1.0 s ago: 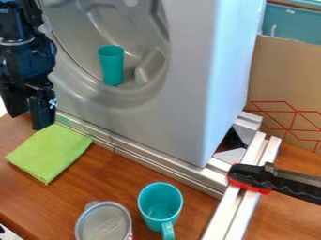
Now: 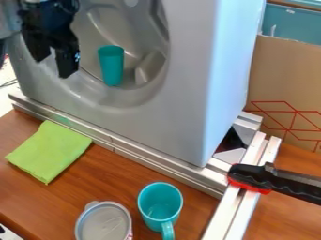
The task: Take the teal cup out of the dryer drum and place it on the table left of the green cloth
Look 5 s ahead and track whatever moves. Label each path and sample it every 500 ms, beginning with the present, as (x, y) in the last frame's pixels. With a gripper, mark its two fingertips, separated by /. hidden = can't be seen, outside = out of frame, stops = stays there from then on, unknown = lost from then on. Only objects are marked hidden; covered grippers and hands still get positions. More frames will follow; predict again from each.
teal cup without handle: (111, 65) (111, 65) (111, 65) (111, 65) (111, 65) (110, 65) (109, 66) (97, 73) (85, 81) (50, 111) (15, 148)
black robot gripper: (42, 60)/(68, 76) (44, 48)/(72, 58) (56, 45)/(84, 51) (65, 52)/(92, 55) (73, 54)/(101, 55) (83, 60)/(107, 60) (86, 67)/(107, 66) (77, 74)/(93, 74) (68, 81)/(79, 82) (36, 110)/(44, 112) (4, 145)/(10, 148)

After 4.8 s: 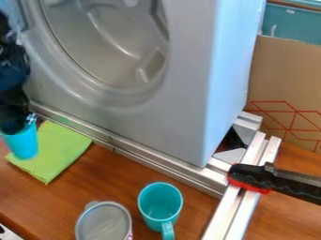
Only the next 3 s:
teal cup without handle: (20, 139) (9, 160) (9, 169) (8, 178) (8, 180) stops
black robot gripper: (7, 136)/(16, 138) (0, 156)/(4, 159) (0, 165)/(4, 168) (0, 174)/(4, 177) (0, 170)/(3, 175) (0, 164)/(2, 170) (0, 160)/(1, 168)

